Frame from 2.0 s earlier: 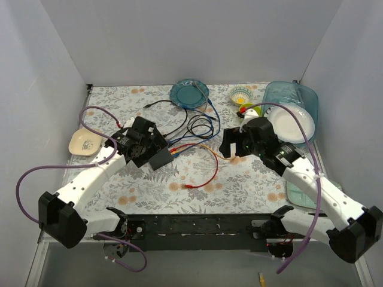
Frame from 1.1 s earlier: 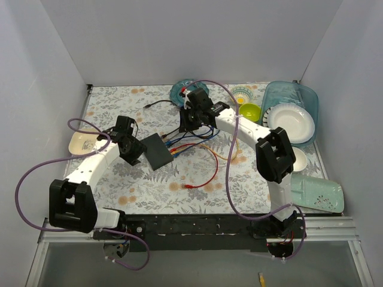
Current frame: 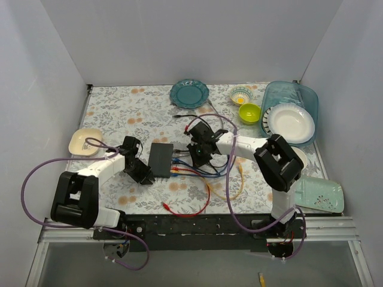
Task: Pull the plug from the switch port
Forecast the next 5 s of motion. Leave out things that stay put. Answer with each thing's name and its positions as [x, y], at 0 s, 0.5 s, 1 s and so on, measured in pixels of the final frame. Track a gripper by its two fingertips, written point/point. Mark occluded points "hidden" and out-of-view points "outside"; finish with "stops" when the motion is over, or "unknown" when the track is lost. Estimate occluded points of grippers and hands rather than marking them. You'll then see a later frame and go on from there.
black network switch: [161, 160] [166, 150] [168, 146] [169, 147] [175, 144] [185, 138] [185, 138] [185, 138] [185, 139] [187, 148] [184, 160]
red cable: [190, 194] [168, 192] [166, 187] [163, 187] [161, 182] [162, 171] [162, 171] [162, 171] [162, 172] [161, 179] [156, 191]
yellow cable: [212, 182] [193, 202] [189, 201] [188, 202] [188, 200] [187, 195] [187, 195] [187, 195] [187, 196] [186, 203] [186, 213]
blue cable: [209, 161] [209, 184] [209, 184] [207, 188] [202, 193] [196, 193] [196, 193] [196, 193] [196, 193] [195, 198] [194, 207]
blue cable: [205, 160] [208, 176] [209, 176] [208, 181] [206, 185] [203, 187] [203, 187] [203, 187] [203, 187] [205, 194] [202, 202]
black cable: [195, 133] [211, 144] [214, 148] [215, 157] [218, 167] [224, 171] [224, 172] [224, 172] [225, 172] [227, 177] [226, 186]
coiled black cable: [207, 161] [213, 178] [213, 178] [211, 183] [206, 189] [201, 191] [200, 191] [200, 191] [201, 192] [202, 196] [200, 202]
gray cable: [206, 134] [224, 154] [227, 158] [227, 166] [224, 178] [222, 187] [222, 187] [222, 187] [222, 188] [224, 195] [226, 205]
robot's left gripper: [151, 182]/[154, 180] [150, 162]/[156, 155] [152, 174]/[154, 172] [162, 180]/[163, 179] [174, 163]/[174, 162] [156, 156]/[157, 155] [156, 159]/[158, 157] [153, 142]/[155, 139] [162, 140]/[164, 137] [167, 149]/[169, 147] [158, 157]/[163, 152]
robot's right gripper: [194, 168]/[194, 168] [191, 165]/[194, 164] [214, 145]/[214, 145] [209, 163]/[209, 163] [204, 177]/[204, 177] [202, 178]/[202, 178] [185, 180]/[185, 180] [216, 144]/[216, 144] [206, 135]/[206, 135] [205, 145]/[205, 145] [205, 156]/[210, 156]

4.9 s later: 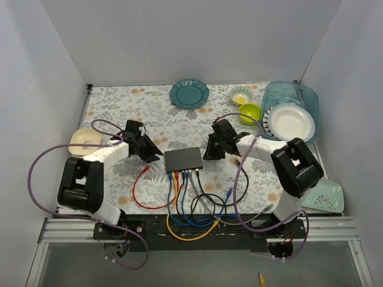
robot's left gripper: [159, 158]/[163, 154] [159, 166]/[170, 155] [157, 147]/[170, 132] [165, 145]/[180, 133] [159, 144]/[174, 132] [167, 148]/[180, 136] [172, 150]/[185, 138] [172, 151]/[185, 140] [172, 152]/[185, 140] [166, 143]/[175, 136] [175, 160]/[176, 160]
robot's right gripper: [204, 157]/[206, 157] [212, 158]/[231, 158] [216, 164]/[234, 162] [208, 172]/[223, 170] [211, 176]/[218, 175] [214, 172]/[220, 171] [209, 165]/[213, 165] [204, 176]/[207, 176] [199, 167]/[201, 167] [204, 169]/[213, 169] [195, 170]/[203, 172]

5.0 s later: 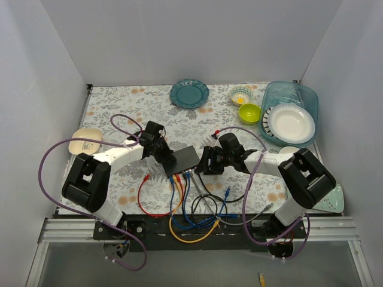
black cable: [227, 184] [227, 184] [227, 184] [226, 183] [226, 183] [226, 183] [225, 184] [226, 184] [236, 190] [246, 190] [246, 190]
robot's left gripper: [175, 160]/[176, 159] [175, 163]/[176, 162] [176, 163]/[176, 163] [176, 164]/[177, 163] [177, 164]/[178, 163] [177, 165]/[178, 164] [185, 169]/[186, 168] [188, 175]/[189, 175] [187, 170]/[188, 169] [183, 154]/[188, 151] [177, 162]/[180, 159]
robot's right gripper: [195, 170]/[203, 172] [195, 164]/[201, 167] [196, 164]/[201, 166] [192, 166]/[197, 167] [191, 167]/[195, 168] [194, 168]/[194, 168] [195, 170]/[195, 170] [197, 172]/[197, 172] [208, 175]/[208, 175] [203, 164]/[213, 165] [188, 171]/[196, 171]

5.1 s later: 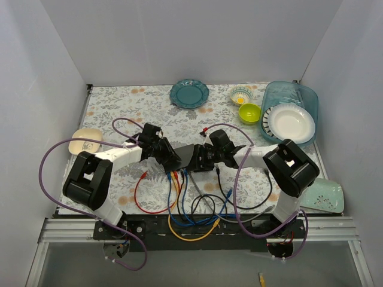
black network switch: [181, 158] [180, 157] [180, 157] [180, 157] [181, 157] [181, 157] [181, 157] [181, 157] [181, 157] [179, 155] [176, 151]
robot's left gripper: [177, 162]/[180, 159] [176, 162]/[179, 160] [176, 163]/[178, 161] [176, 165]/[179, 164] [184, 170]/[185, 169] [184, 172]/[185, 171] [181, 156]/[184, 153] [174, 163]/[177, 159] stops
robot's right gripper: [186, 170]/[194, 170] [185, 167]/[189, 169] [187, 166]/[190, 168] [188, 167]/[189, 168] [189, 169]/[190, 170] [197, 177]/[198, 177] [201, 160]/[209, 161] [185, 175]/[190, 175] [183, 170]/[188, 173] [185, 166]/[188, 168] [181, 158]/[185, 161]

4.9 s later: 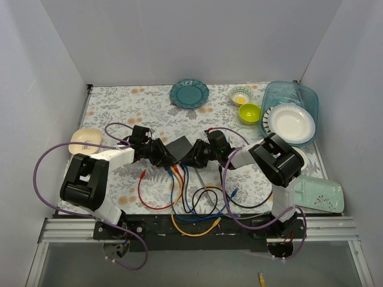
robot's right gripper: [182, 160]/[186, 163] [182, 157]/[186, 160] [181, 155]/[184, 157] [180, 154]/[182, 156] [180, 155]/[183, 157] [179, 156]/[183, 157] [179, 156]/[182, 157] [180, 157]/[181, 158] [180, 158]/[181, 158] [184, 159]/[184, 160] [197, 169]/[197, 169]

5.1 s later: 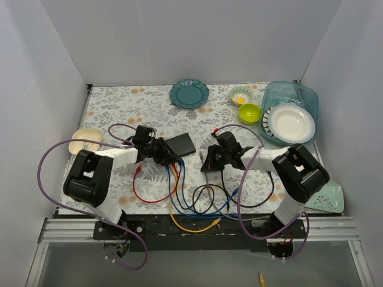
blue cable: [204, 193] [204, 193] [204, 193] [205, 193] [219, 192] [236, 190] stops
coiled black cable: [201, 194] [201, 194] [201, 194] [201, 194] [208, 191] [220, 188] stops
gray cable: [232, 198] [232, 198] [232, 198] [232, 198] [238, 197] [247, 196] stops
robot's left gripper: [177, 161]/[180, 158] [173, 149]/[177, 146] [171, 155]/[174, 151] [171, 157]/[174, 153] [171, 157]/[174, 154] [171, 157]/[174, 154] [168, 152]/[171, 148] [166, 150]/[170, 147] [167, 151]/[170, 148] stops
robot's right gripper: [202, 169]/[202, 169] [185, 170]/[193, 169] [184, 170]/[193, 170] [182, 171]/[191, 171] [199, 173]/[199, 173] [217, 152]/[233, 153] [186, 163]/[196, 163] [178, 159]/[184, 160] [177, 157]/[180, 159] [179, 156]/[182, 159] [178, 157]/[179, 158]

